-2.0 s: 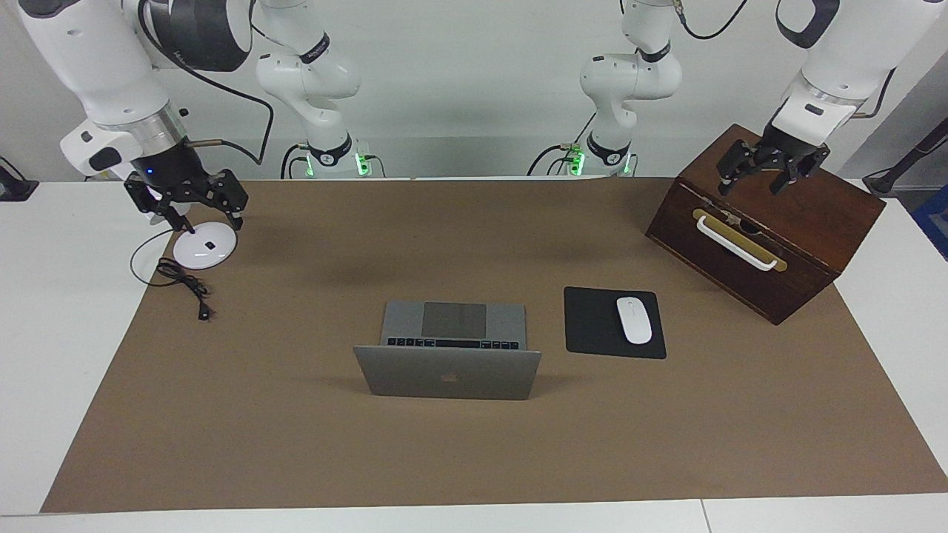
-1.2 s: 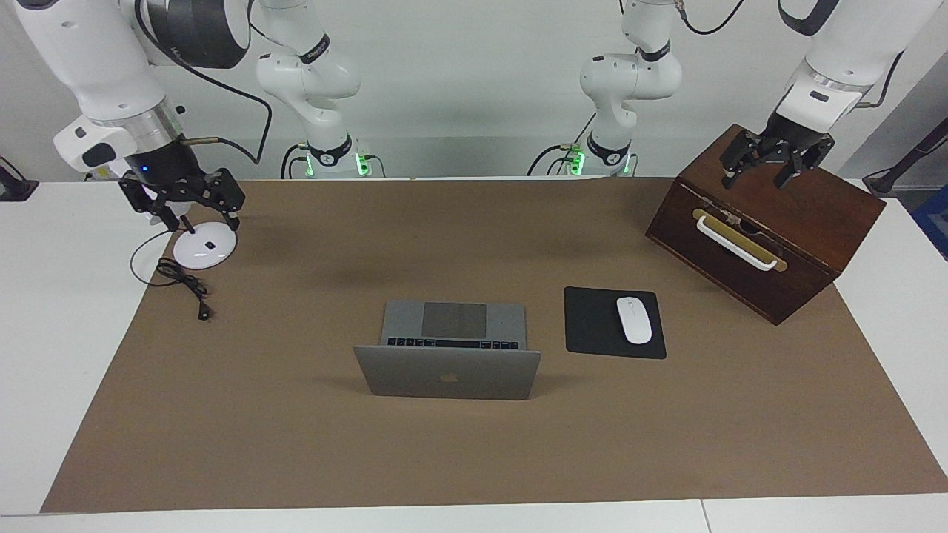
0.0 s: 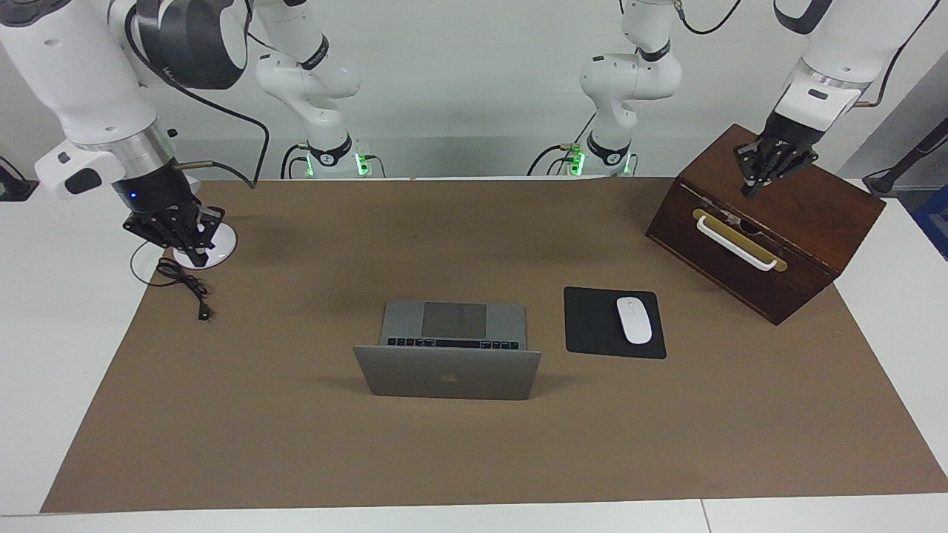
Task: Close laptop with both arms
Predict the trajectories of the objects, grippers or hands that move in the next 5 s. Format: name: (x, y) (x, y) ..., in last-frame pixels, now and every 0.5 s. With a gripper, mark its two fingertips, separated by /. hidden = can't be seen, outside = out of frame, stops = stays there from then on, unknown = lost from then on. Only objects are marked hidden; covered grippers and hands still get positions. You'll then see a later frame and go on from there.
robot's left gripper: (749, 192)/(751, 192) (747, 206)/(748, 206) (703, 223)/(704, 223) (630, 231)/(631, 231) (581, 242)/(581, 242) (540, 266)/(540, 266) (527, 282)/(528, 282) (516, 294)/(517, 294) (511, 304)/(511, 304) stops
robot's right gripper: (201, 263)/(202, 263) (213, 308)/(213, 308) (245, 358)/(245, 358) (282, 377)/(282, 377) (327, 379)/(328, 379) (352, 389)/(353, 389) (364, 385)/(365, 385) (377, 381)/(378, 381) (391, 380)/(392, 380) (400, 381)/(400, 381) (406, 379)/(407, 379)

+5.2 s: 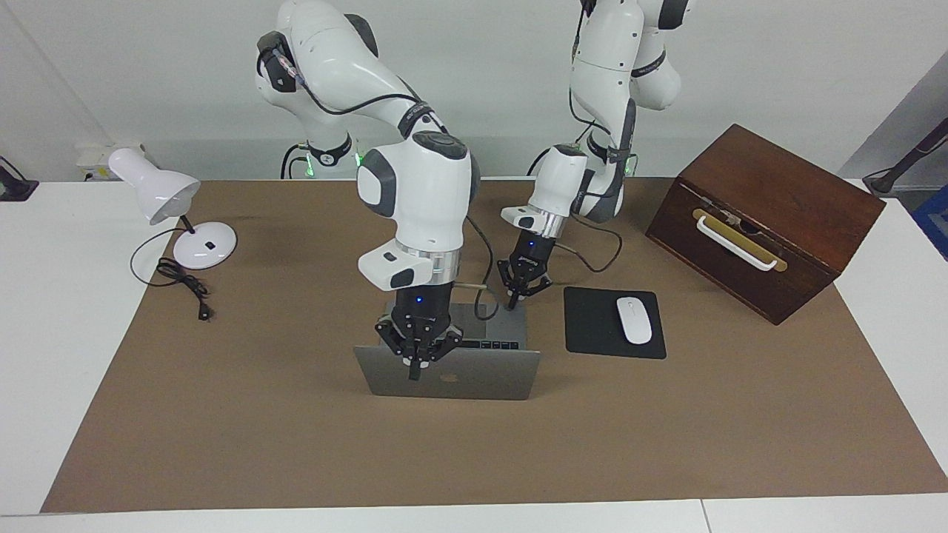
robot's right gripper: (412, 378)/(413, 378) (426, 373)/(427, 373) (435, 368)/(436, 368) (438, 366)/(438, 366) (441, 366)/(441, 366) (452, 356)/(453, 356) (460, 339)/(461, 339) (447, 319)/(448, 319) (442, 314)/(443, 314) (447, 315)/(447, 315) (453, 329)/(454, 329)

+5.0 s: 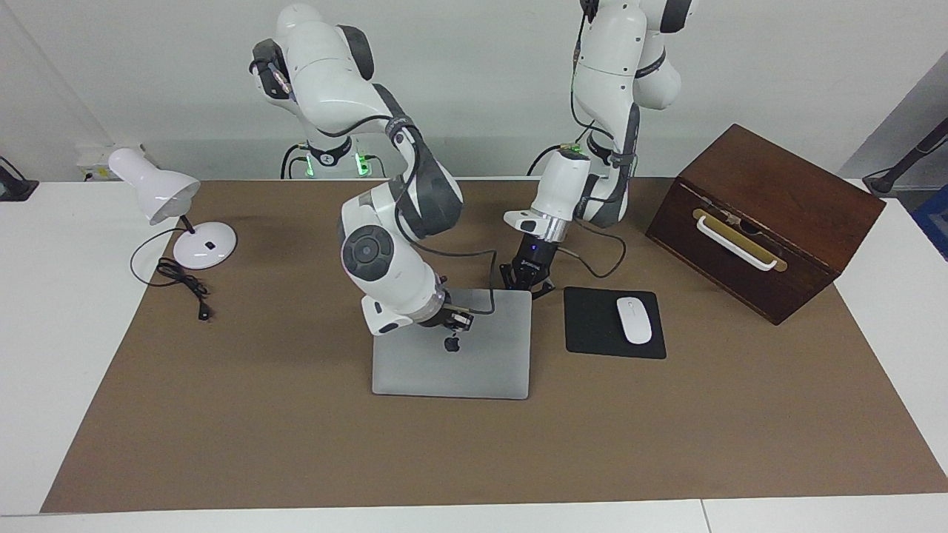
robot's left gripper: (514, 314)/(515, 314) (514, 314)/(515, 314) (514, 314)/(515, 314) (514, 314)/(515, 314) (514, 314)/(515, 314) (515, 314)/(515, 314) (515, 314)/(515, 314) (515, 314)/(515, 314) (522, 317)/(522, 317) (533, 307)/(533, 307) (555, 284)/(556, 284)
robot's right gripper: (453, 328)/(453, 328) (458, 331)/(458, 331) (462, 336)/(462, 337) (463, 342)/(463, 342) (466, 348)/(466, 348) (466, 348)/(466, 349) (461, 334)/(461, 334) (407, 316)/(408, 316) (338, 310)/(361, 311) (224, 281)/(286, 273) (167, 256)/(233, 248)

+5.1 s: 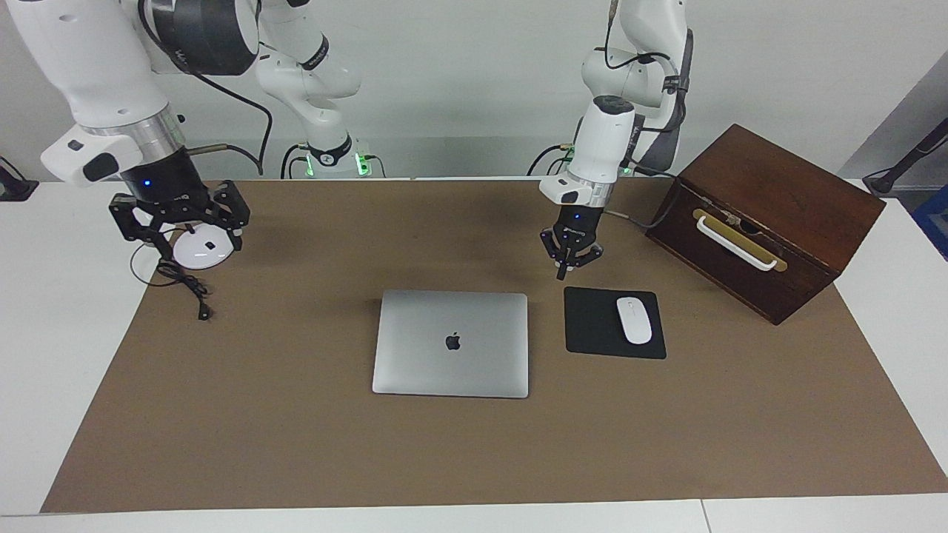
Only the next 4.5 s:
robot's left gripper: (562, 278)/(562, 279) (626, 255)/(626, 255) (682, 236)/(691, 236) (711, 211)/(759, 211) (731, 186)/(781, 185) (741, 179)/(789, 179) (730, 183)/(777, 185) stops
robot's right gripper: (171, 257)/(236, 248) (203, 243)/(261, 239) (198, 234)/(255, 231) stops

